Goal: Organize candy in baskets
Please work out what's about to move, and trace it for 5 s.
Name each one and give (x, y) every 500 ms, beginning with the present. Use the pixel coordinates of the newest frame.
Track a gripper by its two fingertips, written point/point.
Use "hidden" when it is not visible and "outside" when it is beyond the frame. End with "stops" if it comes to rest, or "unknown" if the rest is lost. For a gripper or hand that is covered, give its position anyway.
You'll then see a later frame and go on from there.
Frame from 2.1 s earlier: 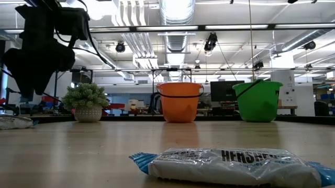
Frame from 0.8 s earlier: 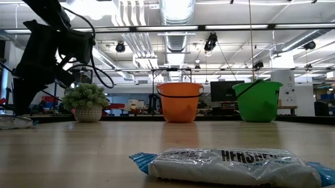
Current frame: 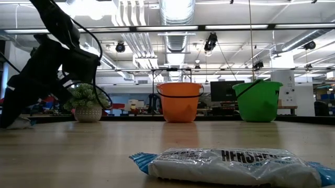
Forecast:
white and blue candy bar: (13, 123) (64, 83) (107, 51) (138, 41) (157, 47) (163, 56) (167, 61) hidden hidden hidden hidden
robot's left gripper: (2, 127)/(2, 127) (39, 103)/(39, 103) (111, 49)/(111, 49) (137, 47)/(137, 47) (158, 45)/(158, 45) (164, 61)/(164, 61) (167, 63)/(167, 62) (169, 63)/(169, 60) (155, 63)/(156, 58) (147, 47)/(149, 41) (139, 27)/(140, 20)
robot's right gripper: outside outside outside outside (257, 1)/(263, 5) (252, 9)/(260, 11) (251, 13)/(259, 14) (250, 12)/(258, 14) (235, 8)/(240, 14) (226, 12)/(229, 21) (200, 18)/(203, 29)

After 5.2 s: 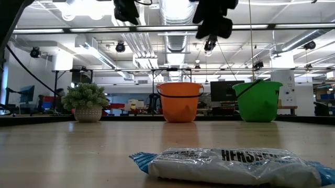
white and blue candy bar: (234, 167) (234, 167) (234, 167) (231, 164) (227, 159) (224, 147) (221, 125) (200, 91) (172, 53) (176, 48) (186, 56)
robot's left gripper: (137, 23)/(138, 17) (135, 24)/(136, 19) (134, 26)/(135, 20) (134, 26)/(135, 21) (134, 26)/(136, 20) (134, 26)/(136, 21) (134, 26)/(136, 21) (134, 26)/(136, 20) (134, 26)/(136, 21) (130, 31)/(132, 28) (130, 30)/(132, 27)
robot's right gripper: (196, 22)/(198, 36) (211, 55)/(213, 69) (220, 47)/(219, 68) (279, 99)/(257, 121) (300, 148)/(267, 157) outside (270, 172)/(270, 172) (227, 108)/(226, 108) (185, 69)/(185, 69) (182, 57)/(182, 57) (193, 65)/(193, 65)

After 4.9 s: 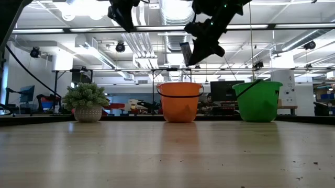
robot's left gripper: (129, 31)/(132, 28) (130, 30)/(133, 27) (130, 31)/(133, 27) (130, 32)/(134, 26) (111, 32)/(116, 26) (73, 42)/(79, 35) (26, 56)/(30, 50) outside outside outside outside
robot's right gripper: (191, 63)/(192, 63) (190, 69)/(190, 69) (187, 66)/(189, 68) (186, 65)/(189, 67) (190, 68)/(193, 69) (190, 66)/(194, 68) (195, 52)/(199, 54) (202, 43)/(207, 47) (198, 38)/(203, 43) (196, 31)/(200, 37) (195, 26)/(199, 33)

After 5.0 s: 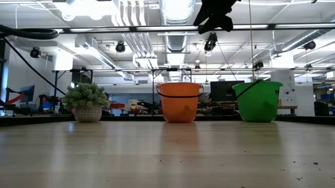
white and blue candy bar: hidden hidden (14, 56) (100, 35) (140, 17) (152, 11) (157, 12) (159, 13) (166, 24) (175, 49) (177, 73)
robot's left gripper: outside outside outside (102, 42)/(102, 42) (145, 19)/(145, 19) (152, 14)/(152, 14) (159, 17)/(159, 17) (159, 12)/(159, 12) (156, 4)/outside outside (148, 0)/outside
robot's right gripper: (195, 26)/(199, 33) (196, 26)/(200, 32) (200, 31)/(203, 36) (187, 6)/(187, 15) (172, 3)/(172, 14) outside/(157, 11) (153, 6)/(154, 15) (154, 9)/(154, 10) (165, 19)/(165, 20) (175, 43)/(175, 43) (175, 72)/(175, 72)

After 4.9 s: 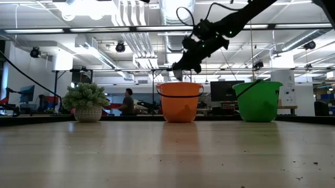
white and blue candy bar: (177, 72) (177, 78) (178, 81) hidden hidden hidden hidden hidden hidden hidden hidden
robot's left gripper: (150, 0)/outside (146, 4)/outside (144, 5)/outside (134, 2)/outside (113, 1)/outside (90, 13)/(91, 6) (87, 32)/(86, 24) (86, 53)/(82, 45) (87, 54)/(82, 47) (87, 54)/(81, 47) (89, 63)/(84, 55)
robot's right gripper: (175, 67)/(175, 67) (175, 77)/(175, 77) (175, 76)/(177, 79) (177, 77)/(179, 81) (179, 50)/(181, 53) (187, 30)/(187, 31) (189, 27)/(190, 28) (190, 20)/(190, 21) outside outside outside

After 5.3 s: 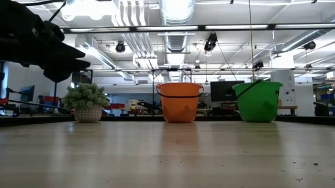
robot's left gripper: (89, 66)/(85, 58) (89, 65)/(85, 57) (89, 67)/(85, 58) (89, 66)/(84, 59) (89, 70)/(84, 64) (90, 81)/(87, 75) (90, 80)/(87, 74) (90, 80)/(87, 74) (89, 55)/(85, 47) stops
robot's right gripper: outside outside (264, 33)/(264, 33) (258, 57)/(258, 57) (256, 64)/(256, 65) stops

